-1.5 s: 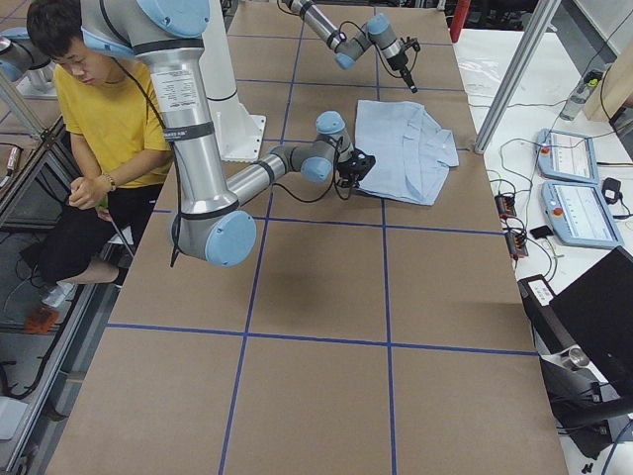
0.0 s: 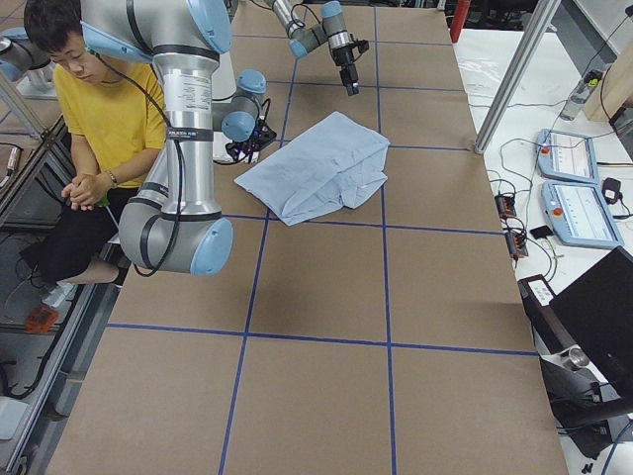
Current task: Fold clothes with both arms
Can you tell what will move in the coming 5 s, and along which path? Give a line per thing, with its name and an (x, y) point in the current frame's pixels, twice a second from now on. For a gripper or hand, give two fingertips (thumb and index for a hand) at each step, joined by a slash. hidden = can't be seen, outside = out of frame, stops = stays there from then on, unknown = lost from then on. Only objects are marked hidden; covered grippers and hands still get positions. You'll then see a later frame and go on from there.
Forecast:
green-handled reacher stick: (135, 259) (134, 260) (134, 261) (126, 264) (109, 270) (94, 275) (87, 273) (102, 272) (115, 270) (115, 268) (108, 269)
hand on the left: (91, 198)/(86, 208) (93, 198)/(88, 207) (95, 197)/(89, 205) (96, 192)/(92, 200) (95, 183)/(95, 190) (95, 174)/(99, 181) (98, 170)/(101, 179) (98, 176)/(101, 186) (98, 181)/(100, 191) (97, 180)/(101, 189) (97, 174)/(100, 183)
hand on the right: (71, 184)/(63, 194) (74, 182)/(65, 192) (76, 180)/(67, 191) (79, 176)/(70, 187) (82, 169)/(75, 179) (85, 163)/(78, 172) (87, 160)/(77, 168) (93, 162)/(87, 171) (97, 161)/(94, 171) (96, 154)/(93, 166) (96, 151)/(93, 162)
robot's left gripper: (352, 97)/(357, 95) (338, 103)/(345, 104) (330, 111)/(337, 114) (328, 115)/(334, 118) (329, 117)/(334, 119) (341, 112)/(344, 114) (349, 112)/(350, 113) (348, 112)/(350, 113) (344, 110)/(349, 113) stops
robot's right gripper: (245, 155)/(237, 161) (301, 132)/(283, 146) (326, 131)/(307, 146) (326, 135)/(308, 149) (326, 137)/(307, 151) (325, 138)/(307, 152) (326, 135)/(308, 150) (328, 134)/(310, 149) (328, 135)/(311, 150) stops

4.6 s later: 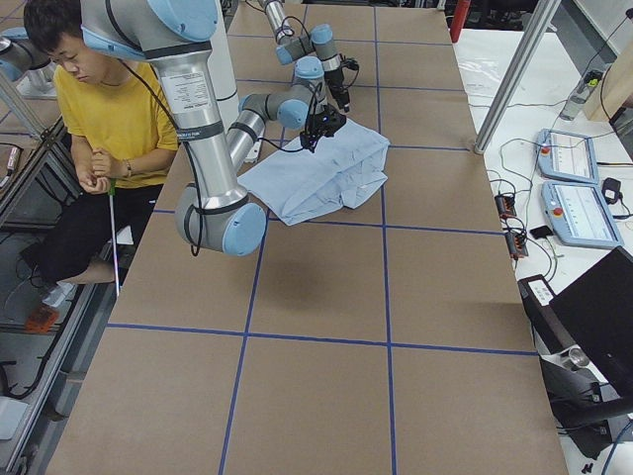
light blue shirt: (319, 169) (319, 169) (320, 169) (327, 165) (335, 160) (345, 155) (357, 150) stops
green-handled reacher stick: (115, 267) (105, 269) (96, 271) (85, 272) (75, 272) (60, 266) (44, 259) (42, 258) (41, 259) (45, 261) (62, 267)
hand on the left: (97, 180)/(101, 189) (96, 172)/(100, 181) (96, 164)/(99, 173) (96, 169)/(98, 177) (96, 173)/(96, 181) (94, 173)/(92, 181) (91, 171)/(88, 179) (91, 171)/(88, 180) (92, 171)/(90, 180) stops
robot's left gripper: (343, 110)/(348, 113) (339, 111)/(344, 114) (335, 113)/(340, 116) (337, 115)/(337, 115) (362, 107)/(362, 107) (411, 108)/(411, 108) (417, 107)/(421, 110) (400, 101)/(405, 106) (387, 81)/(387, 87) (381, 78)/(381, 84) (381, 78)/(382, 84)
robot's right gripper: (331, 137)/(313, 152) (331, 138)/(313, 153) (332, 139)/(314, 153) (332, 138)/(315, 153) (332, 141)/(315, 156) (335, 142)/(318, 157) (334, 136)/(318, 152) (337, 135)/(324, 152) (321, 142)/(317, 160) (300, 149)/(307, 162) (301, 149)/(310, 161)

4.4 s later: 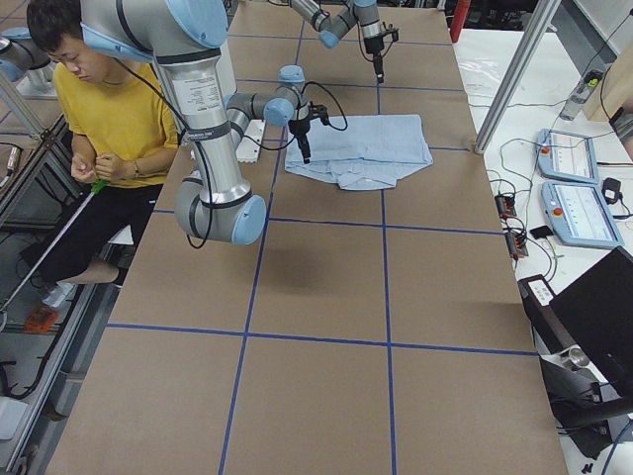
green-handled reacher stick: (41, 259) (57, 265) (74, 271) (99, 269) (118, 267) (124, 265) (123, 266) (121, 267) (119, 267) (115, 268) (109, 272)
hand on the left: (93, 170)/(92, 179) (94, 169)/(94, 178) (95, 167)/(96, 176) (99, 172)/(99, 180) (101, 176)/(101, 184) (102, 178)/(101, 186) stops
robot's left gripper: (382, 78)/(382, 84) (382, 78)/(381, 84) (381, 78)/(382, 84) (380, 79)/(381, 85) (379, 80)/(380, 85) (377, 81)/(379, 86) (377, 81)/(379, 86) (377, 81)/(378, 86) (376, 83)/(377, 88) (372, 88)/(374, 94) (371, 90)/(372, 95)
robot's right gripper: (303, 149)/(307, 163) (301, 147)/(309, 159) (301, 153)/(310, 164) (301, 153)/(309, 164) (305, 160)/(314, 171) (309, 183)/(320, 193) (311, 175)/(319, 187) (312, 153)/(302, 169) (306, 151)/(290, 163) (301, 154)/(285, 164) (297, 159)/(283, 168)

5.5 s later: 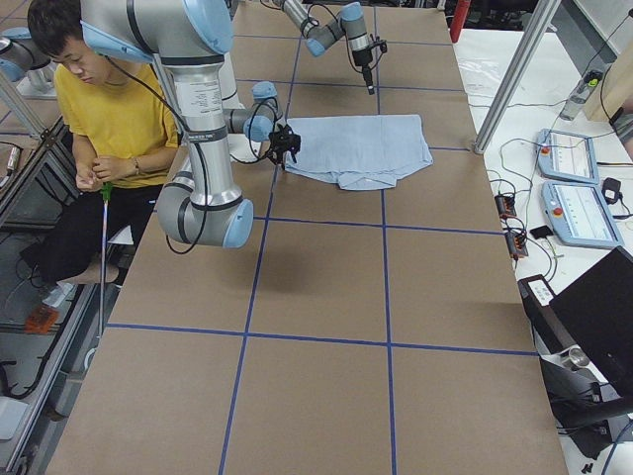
light blue shirt: (359, 149) (359, 149) (359, 149) (356, 149) (356, 149) (356, 149) (356, 149) (354, 149) (353, 148) (342, 145) (345, 146)
green-handled reacher stick: (103, 275) (101, 275) (99, 275) (112, 274) (114, 277) (119, 277) (124, 275) (126, 270) (129, 266) stops
hand on the left: (97, 180)/(96, 188) (94, 182)/(91, 190) (91, 183)/(86, 191) (89, 192)/(85, 200) (94, 208)/(89, 217) (93, 210)/(88, 218) (91, 207)/(86, 215) (90, 203)/(86, 211) (90, 199)/(85, 208) stops
hand on the right: (97, 161)/(93, 171) (92, 162)/(88, 172) (88, 162)/(84, 172) (82, 169)/(77, 179) (83, 185)/(79, 194) (80, 187)/(77, 196) (78, 183)/(75, 192) (78, 178)/(74, 187) (77, 173)/(73, 182) stops
robot's left gripper: (371, 90)/(372, 95) (370, 91)/(371, 96) (348, 102)/(354, 105) (307, 110)/(315, 113) (294, 115)/(301, 118) (291, 117)/(298, 120) (288, 118)/(295, 121) (289, 120)/(293, 122) (287, 117)/(287, 117) (280, 101)/(280, 101) (292, 83)/(292, 83)
robot's right gripper: (295, 163)/(284, 169) (290, 165)/(289, 165) (288, 159)/(288, 159) (285, 158)/(285, 158) (284, 158)/(284, 158) (284, 158)/(284, 158) (284, 158)/(284, 158) (284, 158)/(284, 158) (283, 157)/(283, 157) (274, 141)/(274, 141) (298, 122)/(298, 123)

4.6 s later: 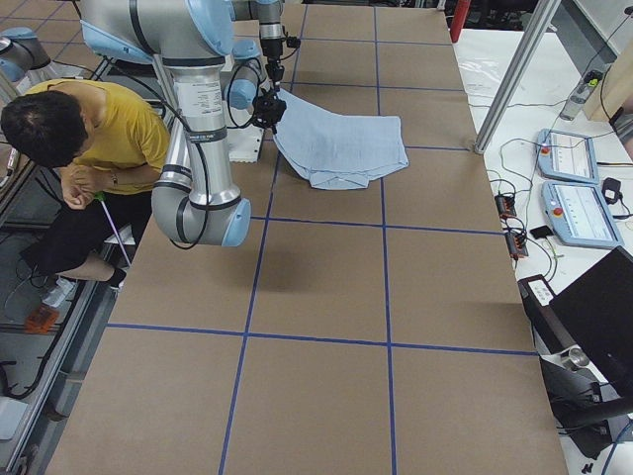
light blue shirt: (338, 144) (347, 146) (355, 147) (362, 147) (366, 147) stops
hand on the left: (90, 198)/(84, 207) (88, 197)/(81, 205) (88, 203)/(81, 211) (94, 226)/(87, 235) (98, 236)/(91, 245) (100, 237)/(93, 247) (103, 239)/(96, 248) (105, 241)/(99, 250) (108, 243)/(102, 251) (115, 243)/(109, 252) (121, 243)/(116, 252)
hand on the right: (76, 172)/(72, 181) (74, 173)/(70, 182) (76, 176)/(72, 185) (86, 183)/(84, 192) (87, 184)/(85, 193) (83, 181)/(81, 190) (79, 178)/(76, 187) (79, 178)/(76, 191) (82, 182)/(79, 202) (83, 182)/(80, 199) (83, 181)/(80, 194)
robot's left gripper: (278, 94)/(278, 94) (304, 85)/(304, 85) (348, 98)/(349, 98) (379, 107)/(379, 108) (393, 112)/(393, 112) (395, 113)/(395, 113) (394, 112)/(398, 114) (396, 102)/(402, 108) (387, 80)/(386, 85) (385, 41)/(381, 45) (393, 4)/(386, 13)
robot's right gripper: (275, 134)/(275, 134) (312, 122)/(311, 122) (359, 134)/(358, 134) (390, 148)/(390, 148) (401, 160)/(401, 160) (404, 155)/(404, 155) (409, 151)/(403, 158) (421, 145)/(410, 162) (432, 174)/(427, 195) (449, 205)/(450, 229) (446, 228)/(450, 254)

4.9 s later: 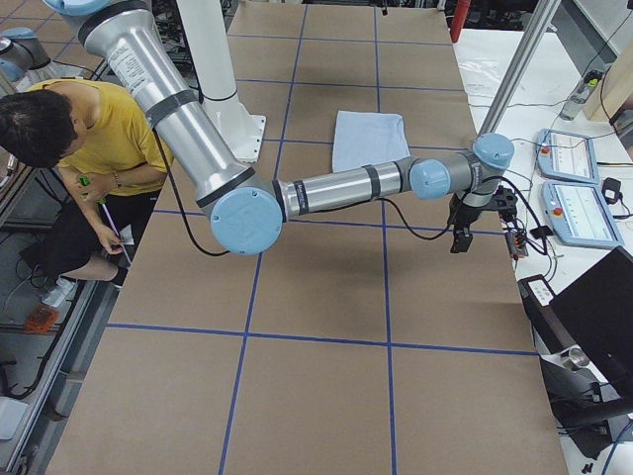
green-handled reacher stick: (127, 257) (127, 257) (127, 257) (127, 257) (127, 257) (126, 257) (125, 257) (123, 258) (121, 259) (116, 261) (107, 268)
hand on the left: (121, 242)/(116, 252) (121, 243)/(116, 253) (120, 244)/(116, 254) (120, 244)/(116, 254) (121, 244)/(117, 254) (120, 244)/(117, 254) (120, 243)/(117, 254) (117, 239)/(114, 250) (111, 234)/(109, 244) (107, 230)/(105, 239) outside
robot's left gripper: (392, 8)/(385, 17) outside/(383, 10) (387, 2)/(379, 11) (386, 2)/(378, 10) (386, 2)/(378, 9) (376, 0)/(368, 8) (373, 0)/(365, 8) (373, 1)/(365, 8) (373, 1)/(365, 9) outside/(366, 5) outside
robot's right gripper: (450, 225)/(454, 251) (432, 230)/(436, 258) (421, 229)/(426, 258) (412, 232)/(417, 260) (412, 228)/(416, 257) (406, 235)/(409, 265) (396, 243)/(400, 273) (392, 248)/(396, 277) (392, 250)/(394, 279) (386, 253)/(387, 284) (378, 271)/(379, 303)

